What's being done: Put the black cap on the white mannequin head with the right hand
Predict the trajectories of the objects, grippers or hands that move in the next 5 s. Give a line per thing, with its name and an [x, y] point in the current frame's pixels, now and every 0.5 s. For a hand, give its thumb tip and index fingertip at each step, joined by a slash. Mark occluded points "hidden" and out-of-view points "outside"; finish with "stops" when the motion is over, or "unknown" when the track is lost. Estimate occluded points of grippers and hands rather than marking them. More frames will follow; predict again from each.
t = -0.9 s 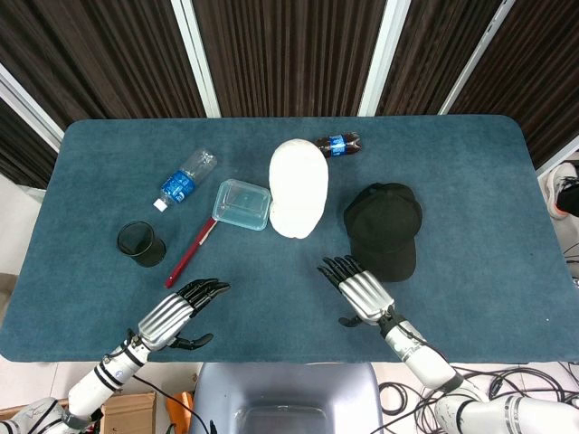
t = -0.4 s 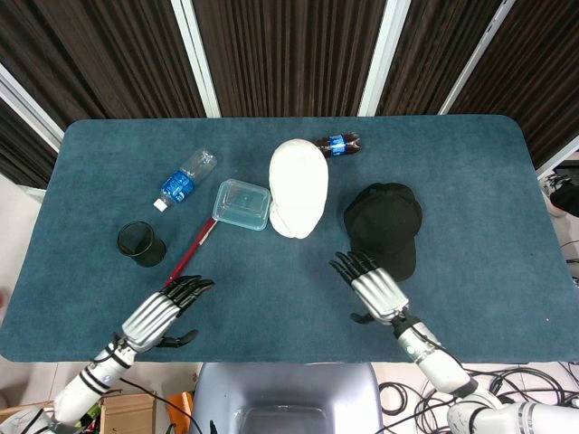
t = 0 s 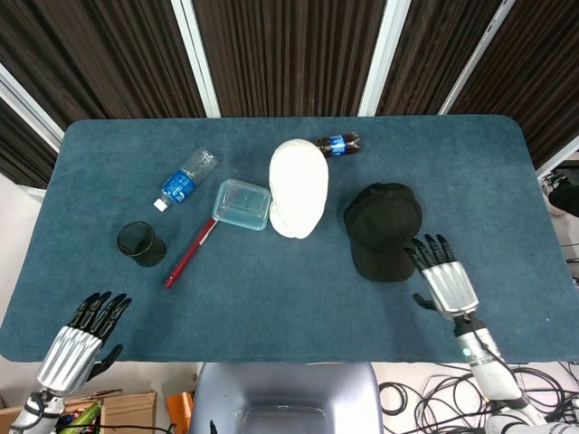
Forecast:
black cap: [383, 231] [383, 231] [383, 231] [381, 230] [383, 219] [413, 184] [419, 137] [334, 129] [314, 154] [302, 175] [302, 189]
left hand: [121, 345]/[130, 299] [94, 349]/[100, 304] [92, 350]/[98, 305] [92, 351]/[97, 305] [90, 350]/[94, 305] [91, 351]/[97, 305] [94, 350]/[100, 304] [92, 349]/[98, 304] [89, 349]/[94, 303] [88, 348]/[92, 302] [86, 349]/[89, 303]
right hand: [413, 295]/[406, 249] [411, 293]/[413, 259] [394, 285]/[398, 253] [392, 278]/[394, 249] [395, 259]/[399, 241] [432, 228]/[437, 212] [435, 182]/[441, 165] [344, 177]/[337, 165] [319, 199]/[311, 189] [314, 217]/[305, 208] [325, 231]/[313, 216]

